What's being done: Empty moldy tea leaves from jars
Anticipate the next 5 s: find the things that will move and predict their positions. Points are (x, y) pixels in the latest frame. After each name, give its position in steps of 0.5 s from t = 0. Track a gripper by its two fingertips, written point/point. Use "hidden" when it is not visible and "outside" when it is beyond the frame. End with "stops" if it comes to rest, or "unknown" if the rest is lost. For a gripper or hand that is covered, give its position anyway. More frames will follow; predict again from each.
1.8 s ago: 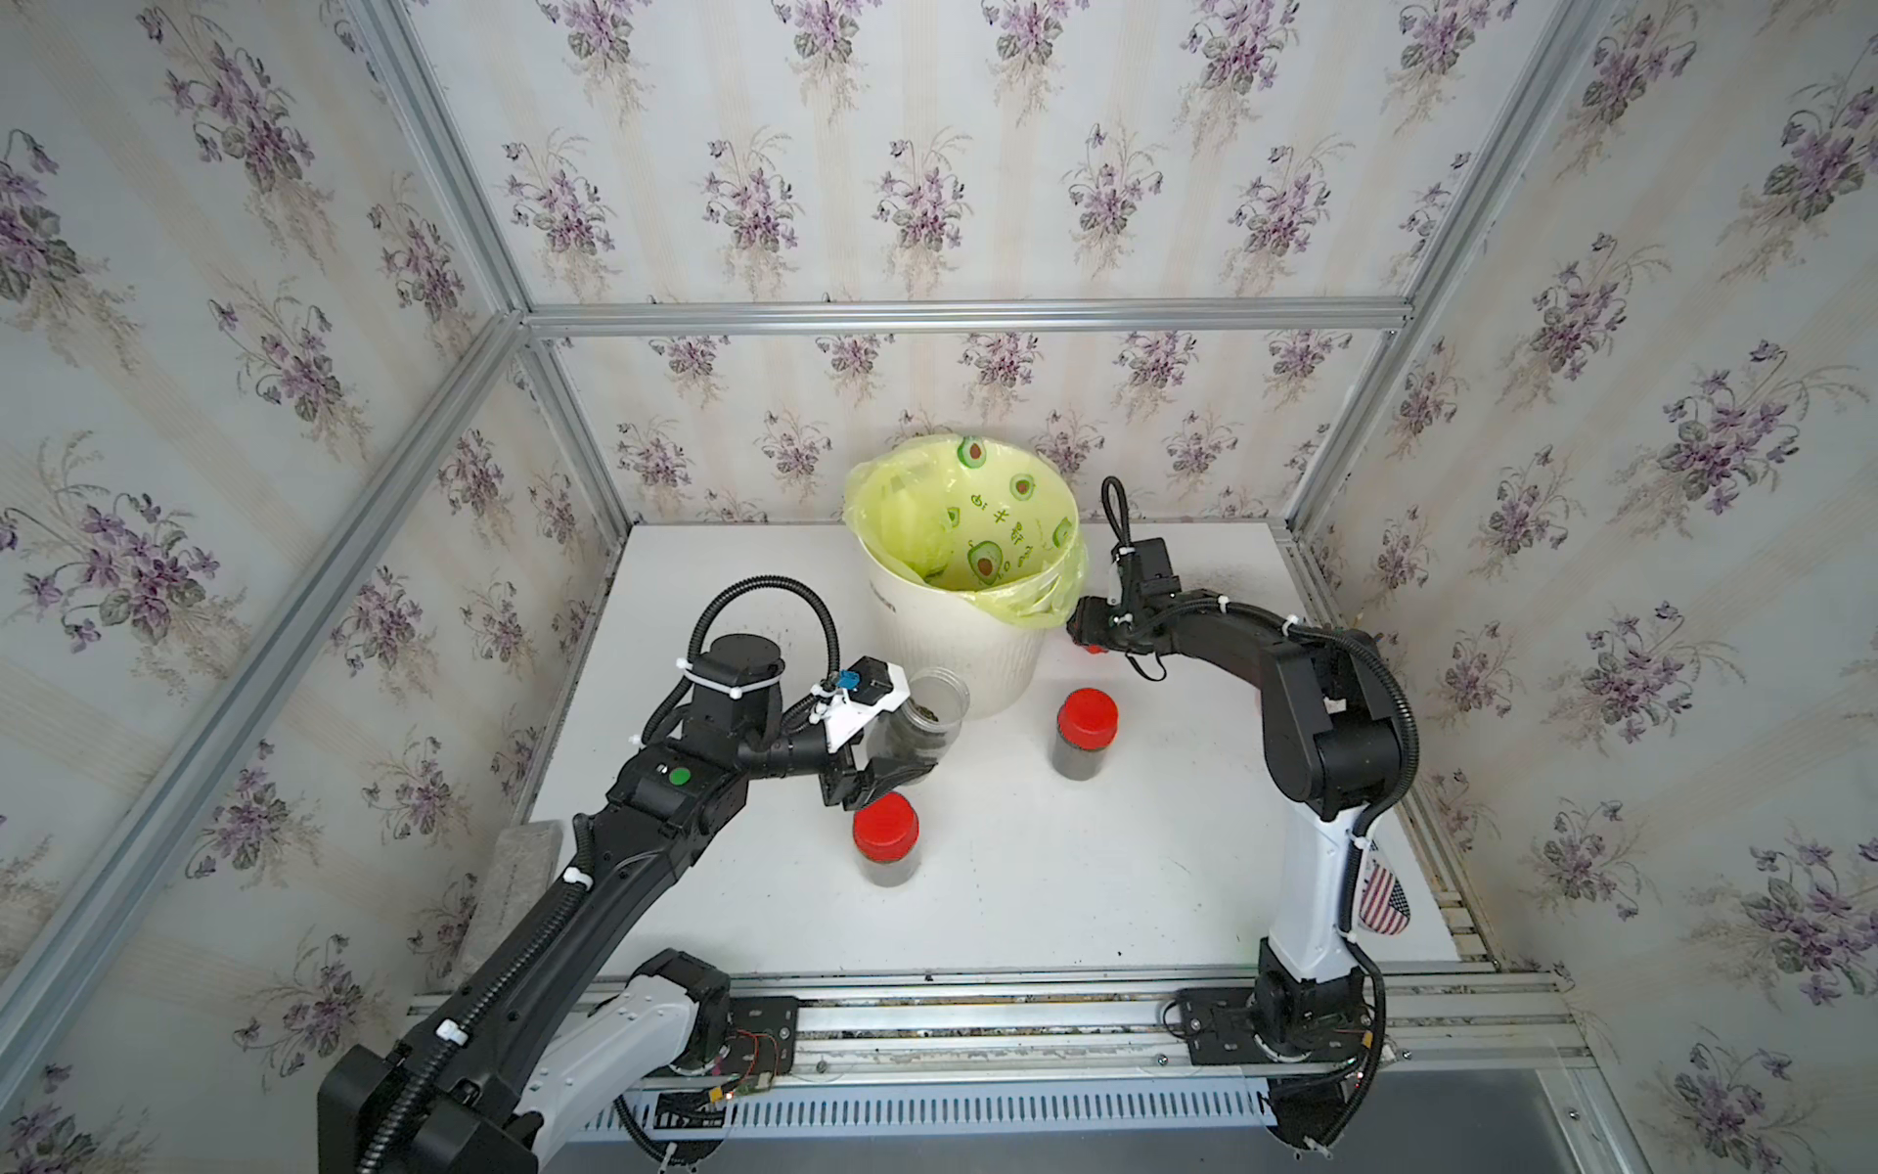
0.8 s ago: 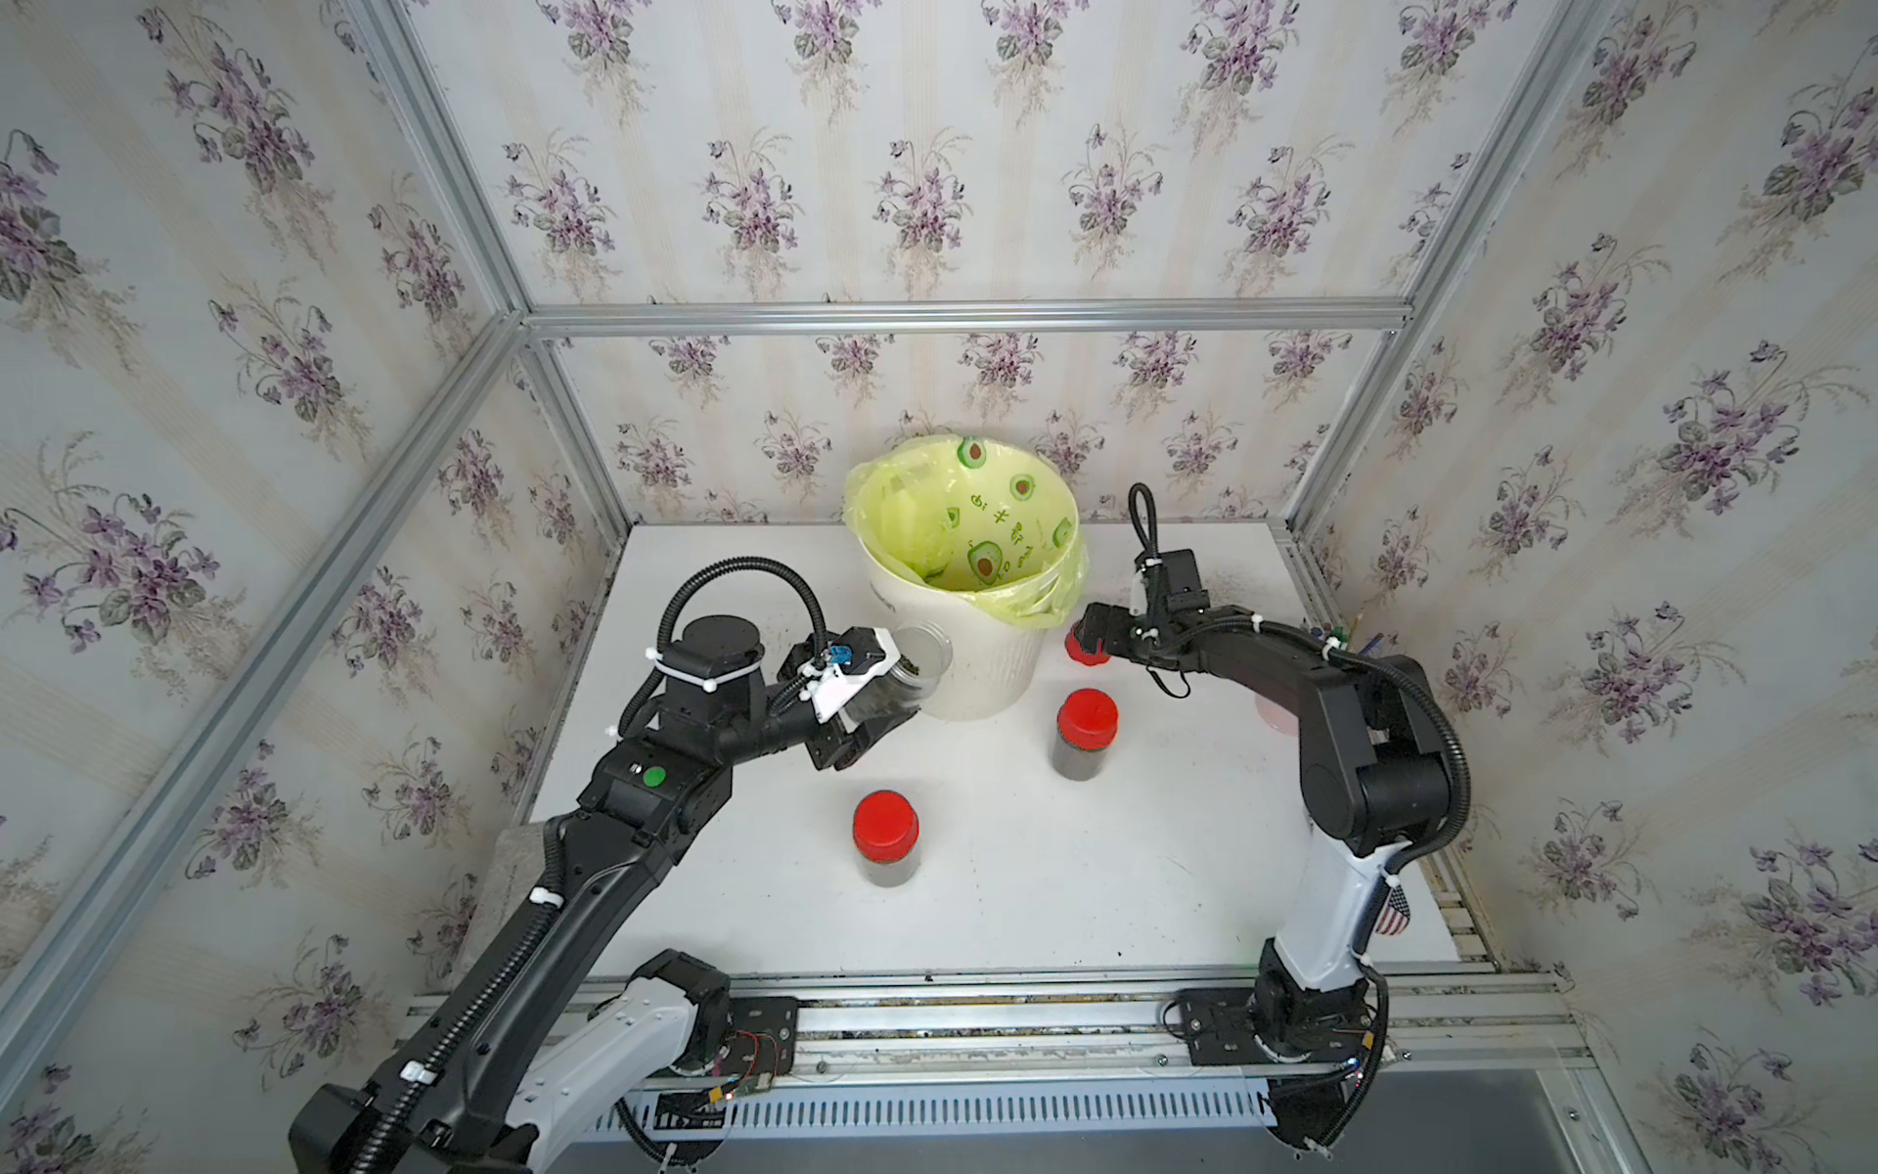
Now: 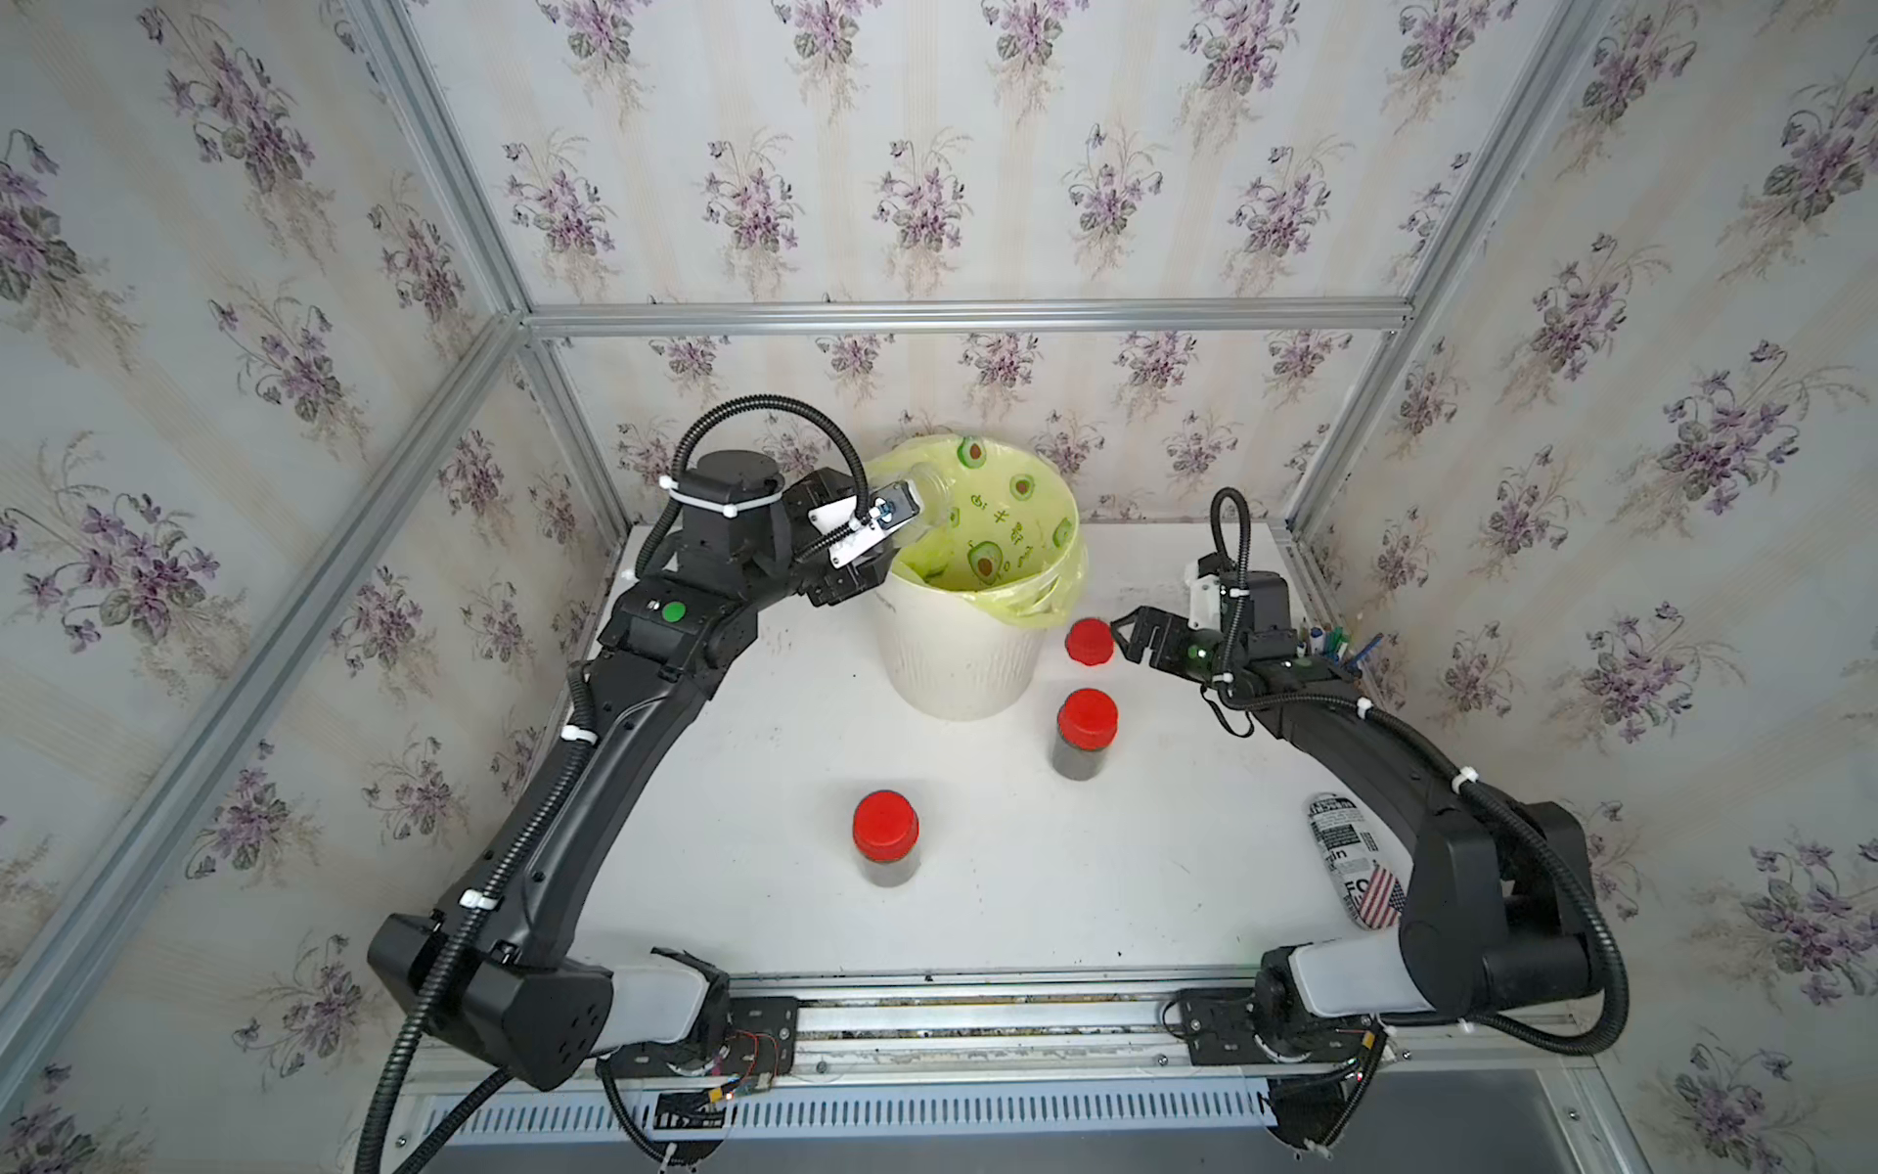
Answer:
clear glass jar: (889, 519) (900, 492) (920, 476) (936, 461) (925, 477) stops
robot's left gripper: (863, 481)/(894, 543) (879, 432)/(894, 493) (900, 414)/(893, 469) (923, 400)/(903, 445) (912, 402)/(889, 447) (902, 420)/(877, 466) (899, 439)/(870, 485) (903, 426)/(874, 474) (909, 420)/(879, 467) stops

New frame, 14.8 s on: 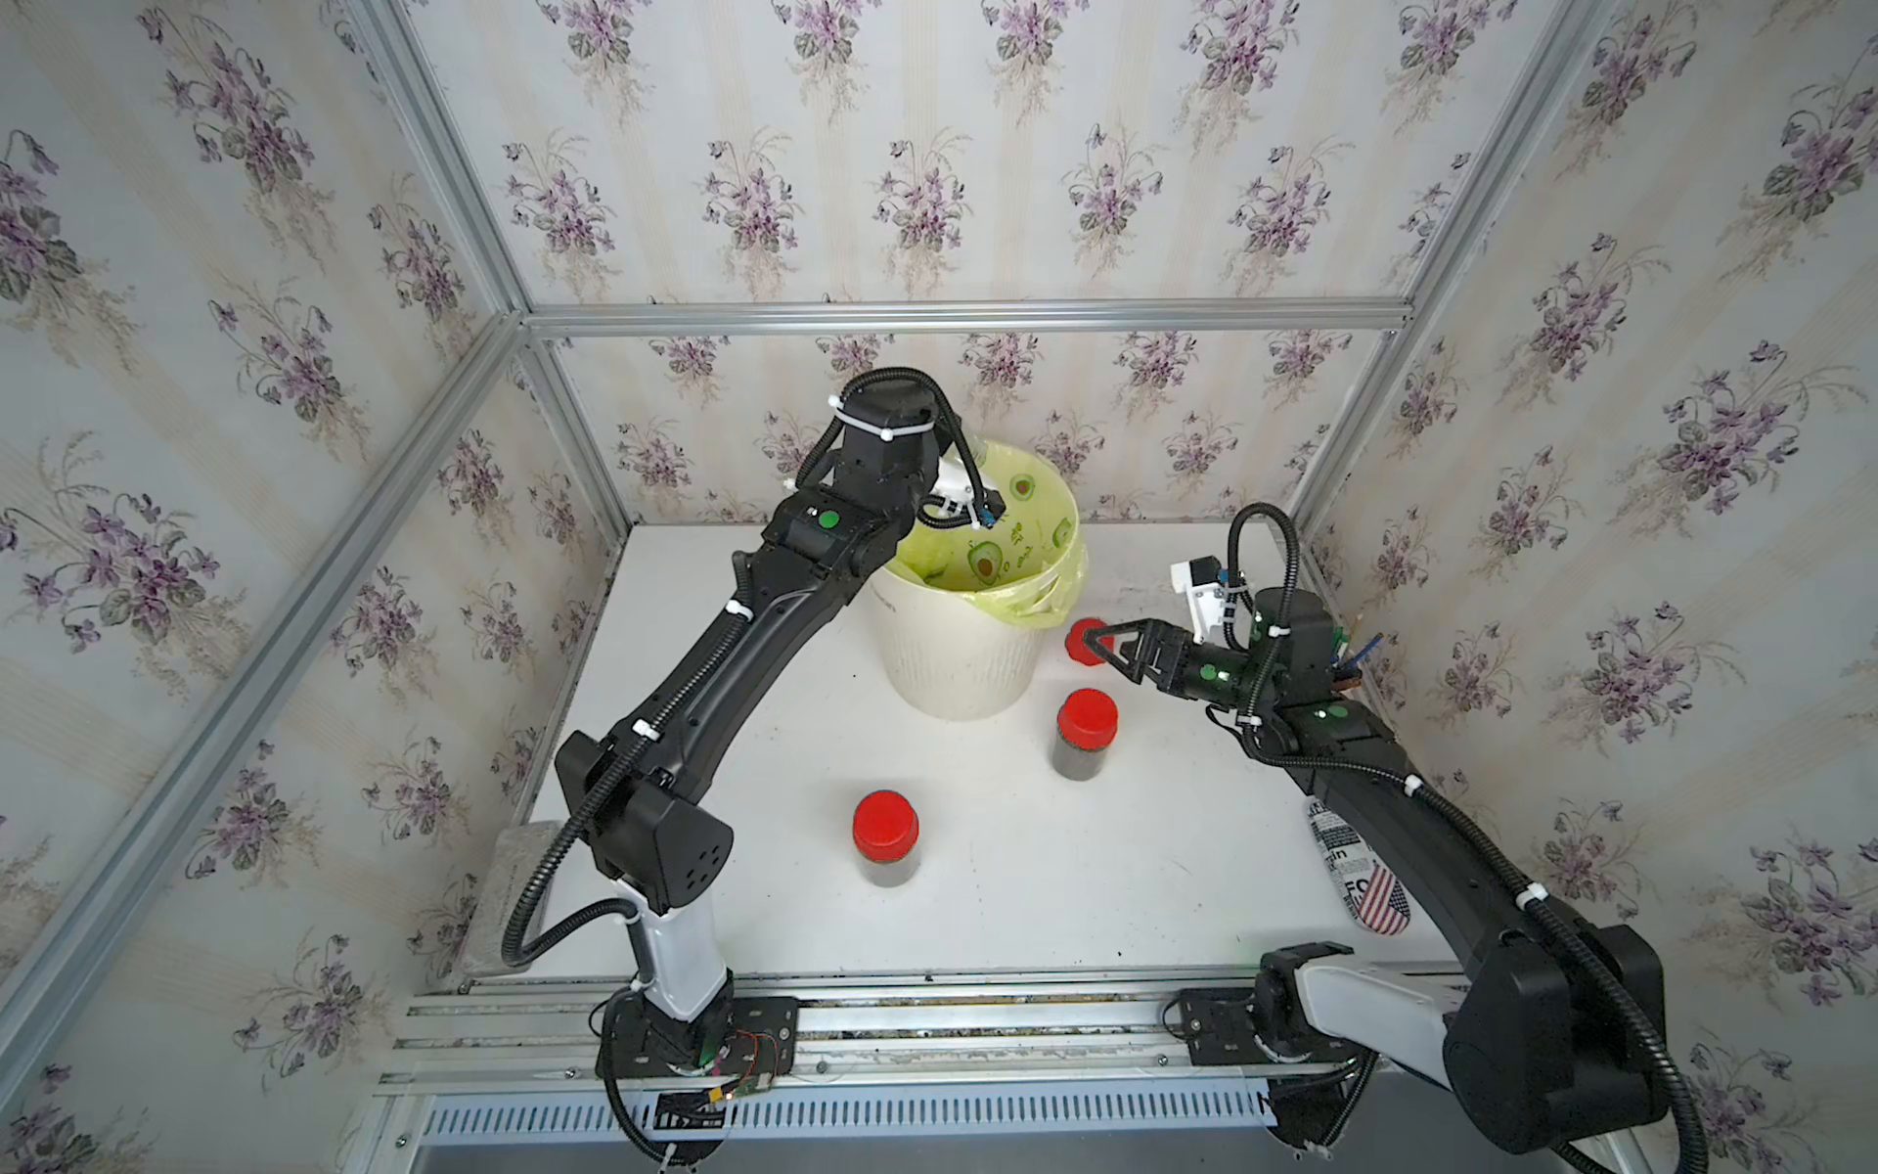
robot's left gripper: (927, 395)/(894, 444) (930, 396)/(896, 445) (920, 419)/(883, 467) (928, 411)/(891, 459) (928, 418)/(893, 465) (934, 399)/(899, 448) (926, 414)/(891, 462) (938, 394)/(905, 444) (925, 400)/(922, 461) (919, 428)/(930, 489) (925, 434)/(936, 495)
robot's right gripper: (1089, 635)/(1121, 648) (1090, 635)/(1121, 648) (1087, 633)/(1118, 647) (1085, 632)/(1116, 644) (1085, 633)/(1115, 645) (1086, 632)/(1117, 645) (1087, 635)/(1118, 646) (1087, 635)/(1119, 646) (1101, 583)/(1128, 588) (1066, 504)/(1087, 507) (1012, 472)/(1034, 473)

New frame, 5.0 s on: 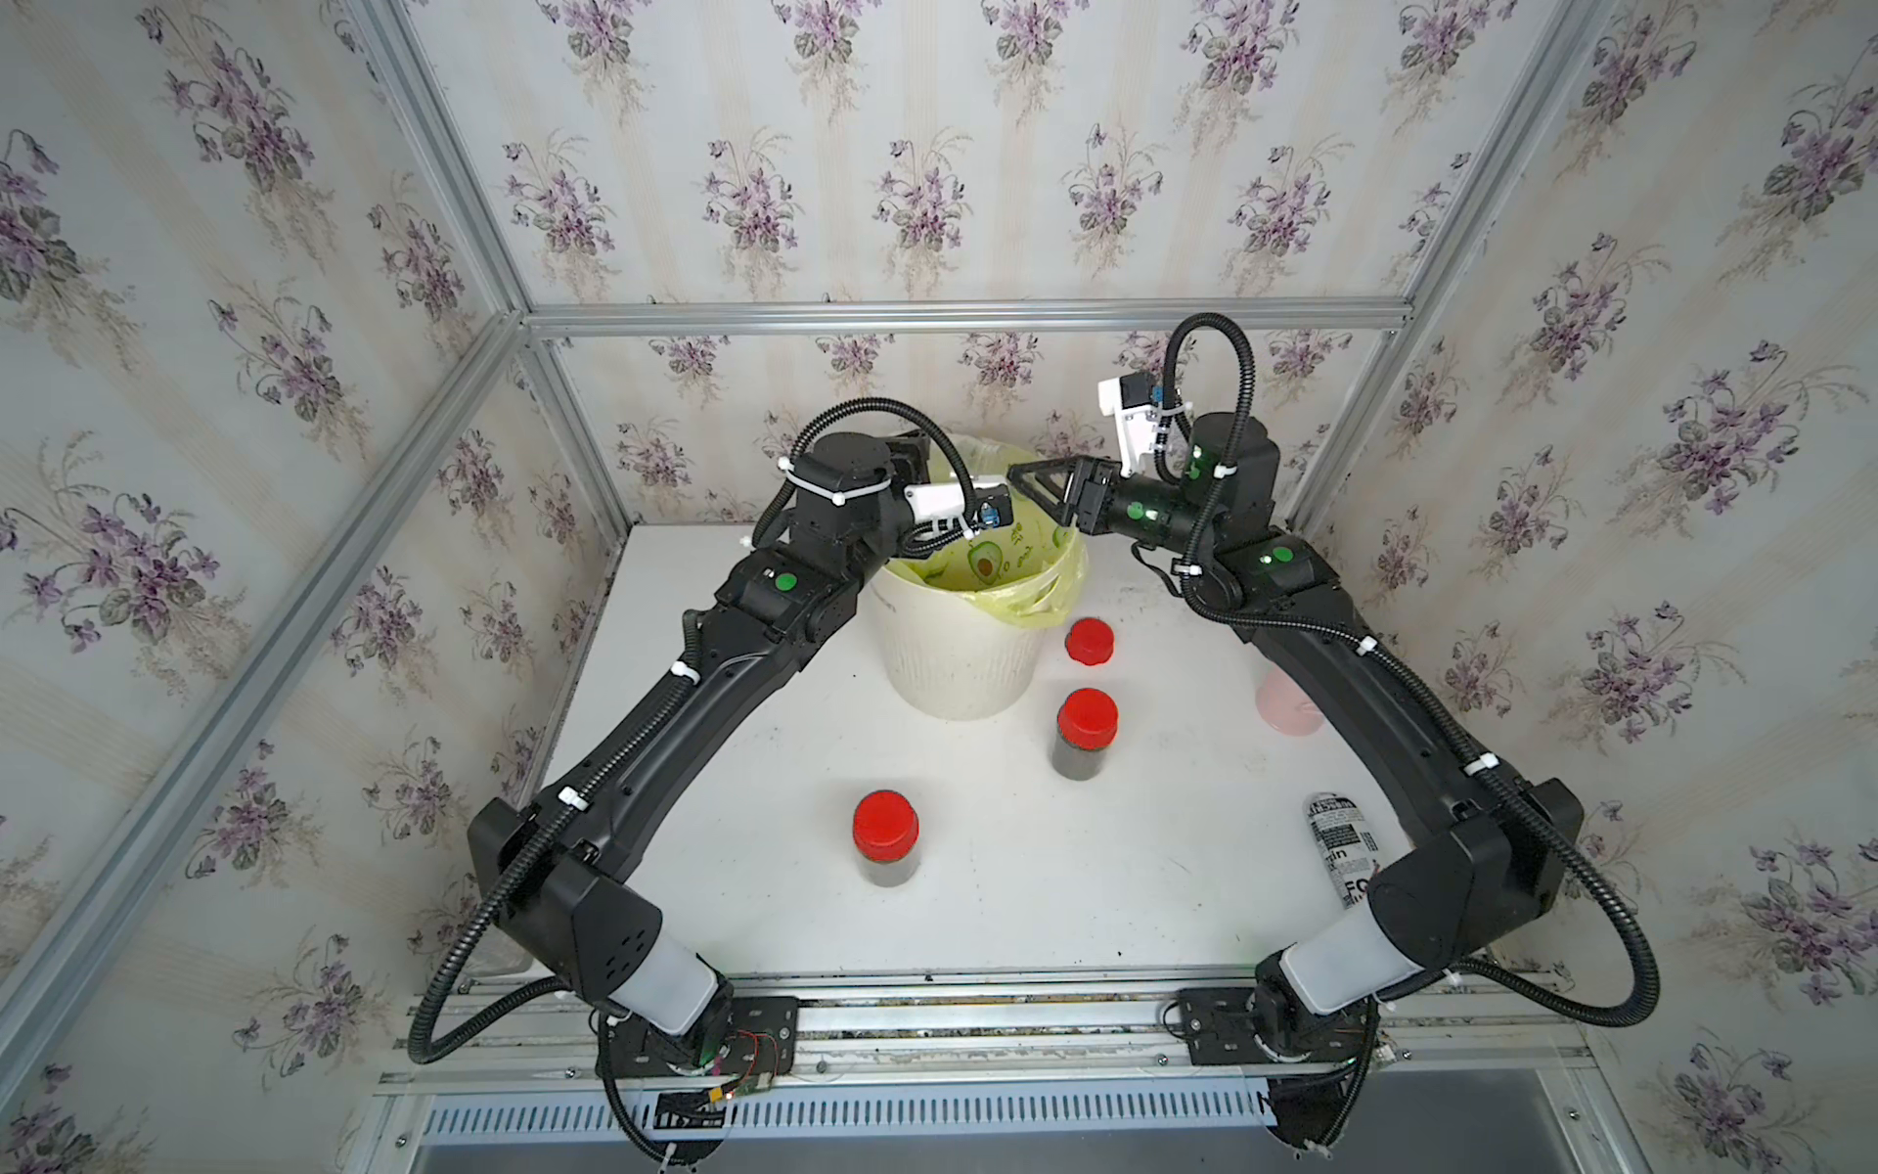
clear glass jar: (954, 484) (954, 484) (954, 484) (957, 484) (959, 487) (962, 484) (992, 505) (981, 611) (988, 707) (999, 766) (1001, 787)
robot's left gripper: (925, 434)/(936, 495) (929, 434)/(940, 495) (931, 440)/(943, 502) (931, 442)/(941, 503) (931, 442)/(941, 508) (911, 428)/(933, 513) (818, 421)/(872, 497) (747, 405)/(836, 450) (719, 436)/(820, 464) (721, 454)/(823, 476) (721, 462)/(822, 482)
robot's right gripper: (1012, 472)/(1035, 473) (991, 468)/(1012, 469) (978, 468)/(991, 469) (978, 474)/(980, 474) (977, 477)/(980, 477) (978, 478)/(981, 478) (1045, 487)/(1048, 486) (1020, 600)/(1024, 598) (1024, 687)/(1028, 685) (1032, 746)/(1035, 743) (1026, 758)/(1030, 755)

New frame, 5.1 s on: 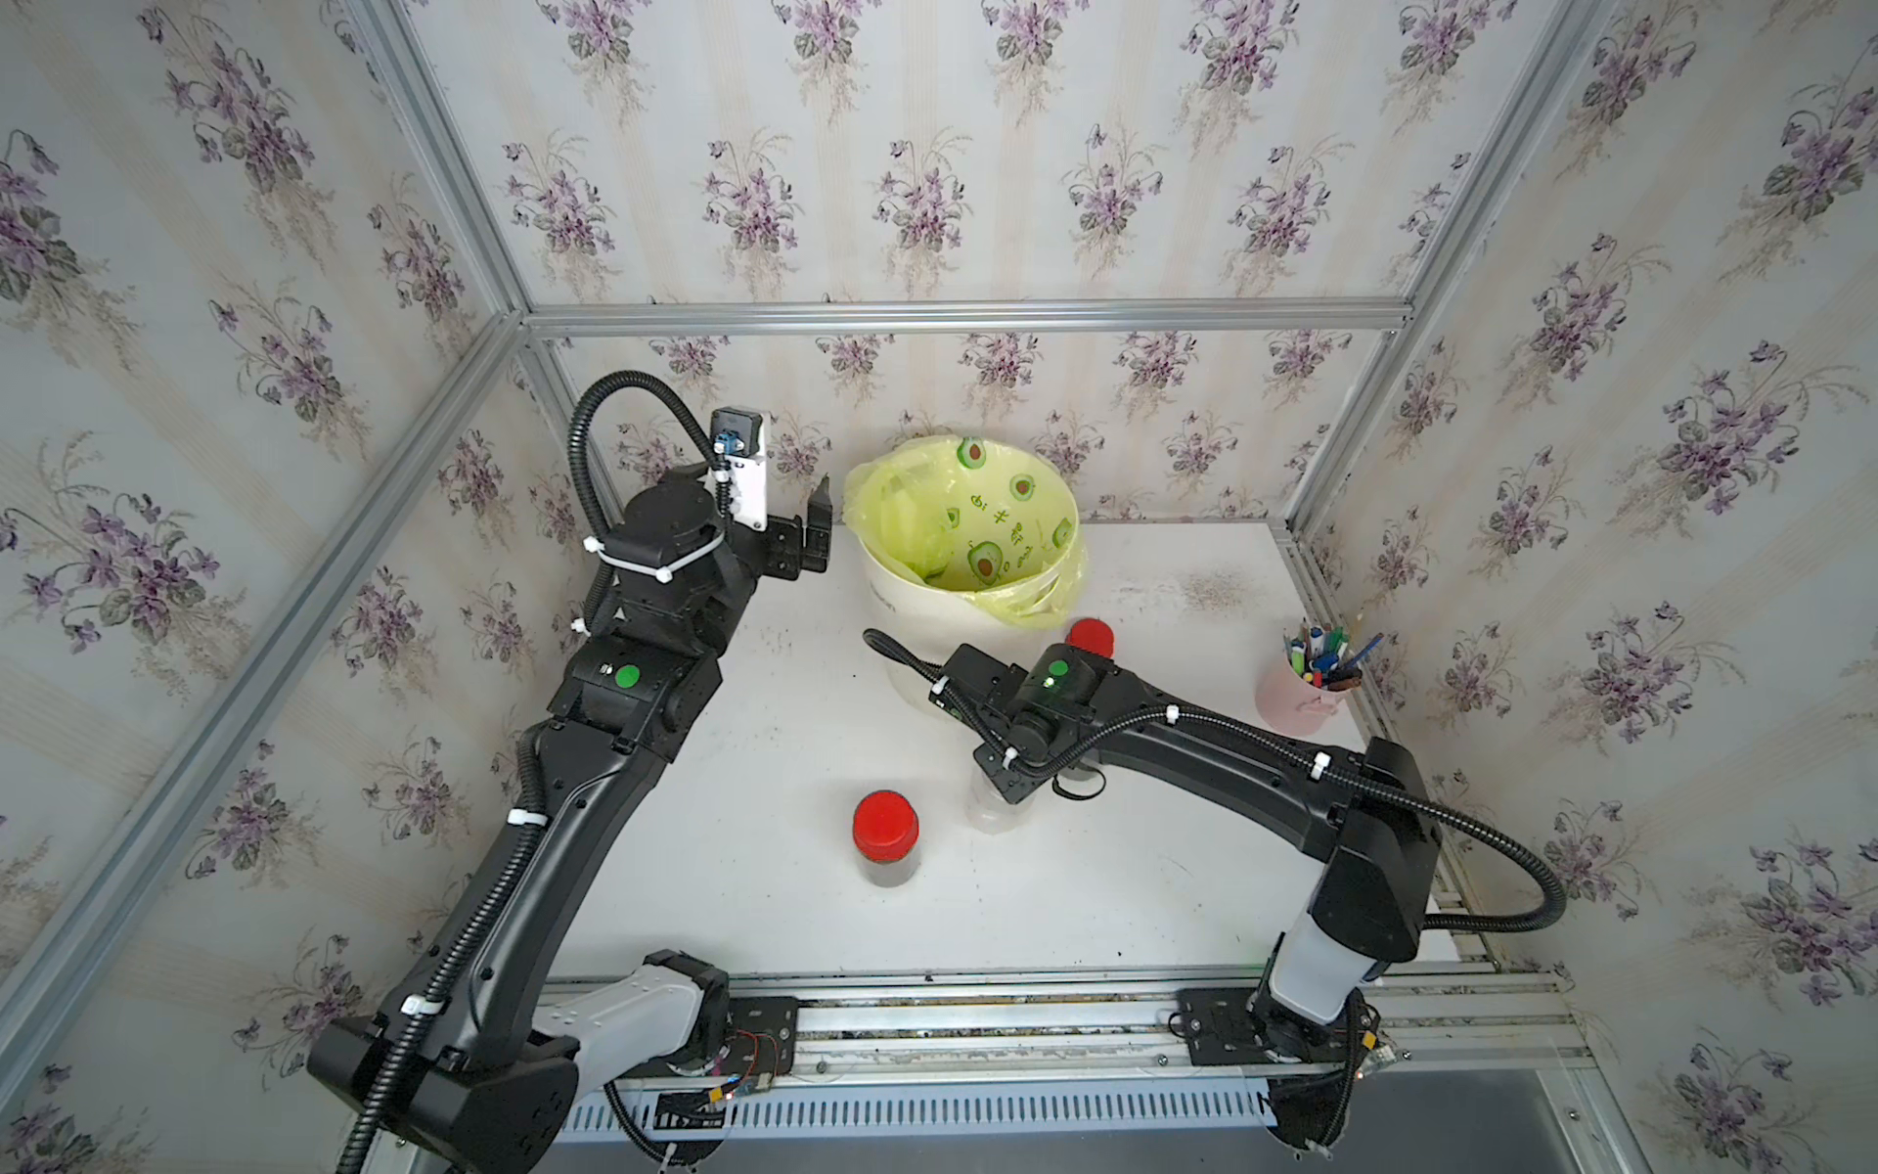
robot's right gripper: (1025, 762)/(1028, 759) (1017, 770)/(1021, 767) (1020, 777)/(1024, 774) (1008, 782)/(1025, 769) (992, 785)/(1025, 762) (994, 777)/(1034, 750) (1004, 759)/(1049, 731) (1063, 720)/(1130, 700) (1060, 719)/(1124, 704) stops

